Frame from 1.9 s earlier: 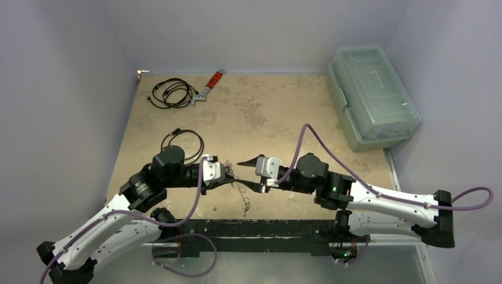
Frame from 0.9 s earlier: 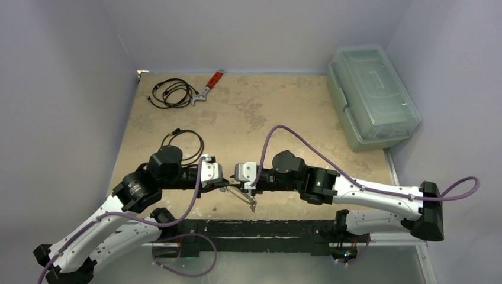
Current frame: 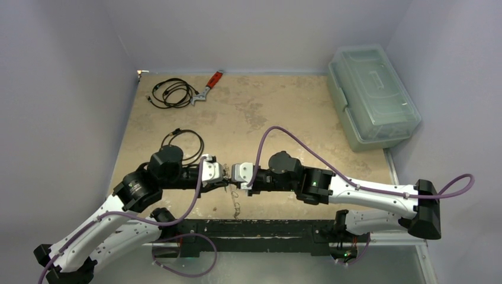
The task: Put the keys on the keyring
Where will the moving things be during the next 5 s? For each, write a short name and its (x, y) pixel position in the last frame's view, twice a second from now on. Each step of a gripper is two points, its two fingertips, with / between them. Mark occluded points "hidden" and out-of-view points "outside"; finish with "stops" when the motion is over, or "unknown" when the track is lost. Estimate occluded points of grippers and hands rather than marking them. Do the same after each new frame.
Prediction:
large metal keyring with tags: (232, 191) (238, 191) (238, 188) (237, 187) (239, 185) (246, 178) (241, 181) (241, 185) (244, 186) (241, 184) (235, 185)
robot's left gripper: (229, 183)/(229, 184) (224, 174)/(226, 187) (228, 175)/(229, 183) (233, 178)/(233, 180) (235, 179)/(236, 180) (236, 171)/(238, 183) (233, 165)/(235, 176) (239, 168)/(240, 174) (242, 175)/(242, 176) (239, 174)/(239, 175) (232, 173)/(233, 174)
robot's right gripper: (228, 180)/(228, 180) (234, 179)/(234, 179) (236, 177)/(236, 177) (236, 178)/(236, 178) (237, 173)/(237, 172) (240, 168)/(240, 168) (240, 171)/(240, 171) (240, 173)/(240, 173) (239, 175)/(239, 175) (239, 183)/(243, 165) (239, 173)/(244, 160)

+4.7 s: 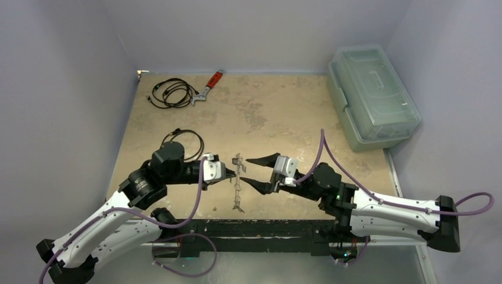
robot's left gripper: (236, 173)/(236, 174) (230, 175)/(230, 176) (230, 176)/(230, 178) (231, 176)/(231, 177) (231, 172)/(231, 180) (227, 170)/(228, 182) (233, 170)/(233, 176) (235, 172)/(235, 173) (235, 171)/(235, 172) (235, 171)/(235, 172) (231, 169)/(231, 170)
robot's right gripper: (240, 177)/(245, 160) (237, 175)/(240, 164) (232, 177)/(234, 169) (231, 175)/(232, 172) (232, 174)/(232, 174) (239, 171)/(239, 171) (239, 173)/(239, 172) (239, 172)/(239, 172) (237, 170)/(237, 170) (233, 165)/(233, 165) (229, 163)/(229, 163)

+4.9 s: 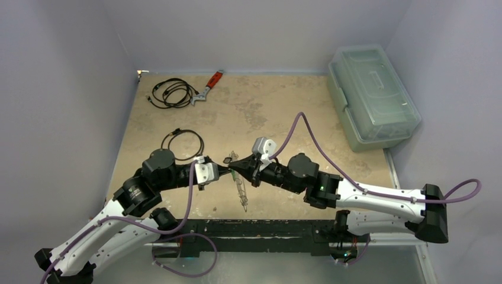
large metal keyring with tags: (238, 180) (229, 180) (226, 180) (236, 162) (238, 158) (245, 156) (241, 153) stops
key with green tag: (234, 175) (229, 170) (227, 166) (224, 162) (230, 158) (233, 154) (237, 152) (237, 151) stops
robot's left gripper: (231, 169)/(232, 170) (228, 169)/(228, 171) (228, 167)/(228, 168) (226, 154)/(227, 155) (231, 150)/(232, 151) (234, 147)/(235, 147) (235, 145)/(236, 145) stops
robot's right gripper: (229, 163)/(229, 163) (228, 166)/(228, 166) (225, 171)/(233, 157) (238, 168)/(249, 152) (242, 178)/(251, 161) (237, 172)/(248, 155) (235, 159)/(244, 145) (236, 156)/(238, 151) (232, 158)/(237, 148) (233, 155)/(237, 148) (234, 151)/(237, 146)

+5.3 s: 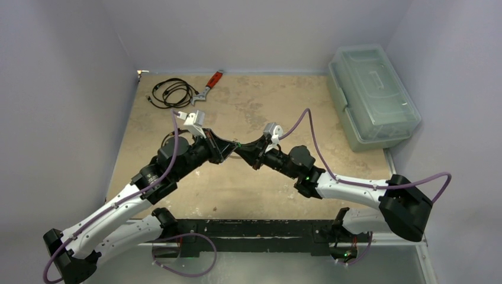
large metal keyring with tags: (241, 152) (239, 153) (231, 149) (239, 147) (226, 130) (236, 130) (247, 141) (254, 150) (260, 154) stops
key with green tag: (236, 144) hidden (232, 137) hidden hidden hidden hidden (266, 152) stops
robot's left gripper: (236, 143)/(237, 143) (224, 140)/(241, 141) (186, 137)/(212, 139) (179, 137)/(206, 141) (169, 137)/(197, 140) (170, 138)/(198, 141) (175, 139)/(202, 143) (176, 140)/(203, 144) (175, 140)/(203, 144) (175, 140)/(203, 141) (167, 140)/(192, 139)
robot's right gripper: (234, 147)/(234, 147) (235, 150)/(235, 150) (231, 139)/(231, 139) (242, 135)/(242, 135) (228, 116)/(228, 116) (257, 136)/(257, 136) (267, 150)/(267, 150) (263, 148)/(284, 140) (261, 139)/(282, 133) (279, 130)/(302, 127) (293, 137)/(316, 132)

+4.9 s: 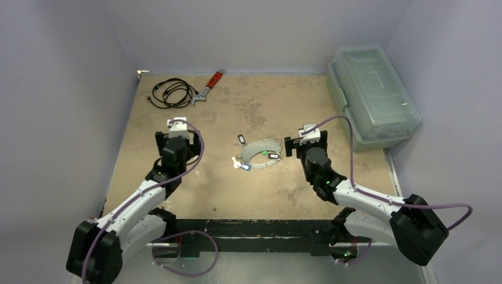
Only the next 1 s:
robot's right gripper: (289, 137)/(313, 132) (309, 132)/(332, 132) (317, 125)/(341, 126)

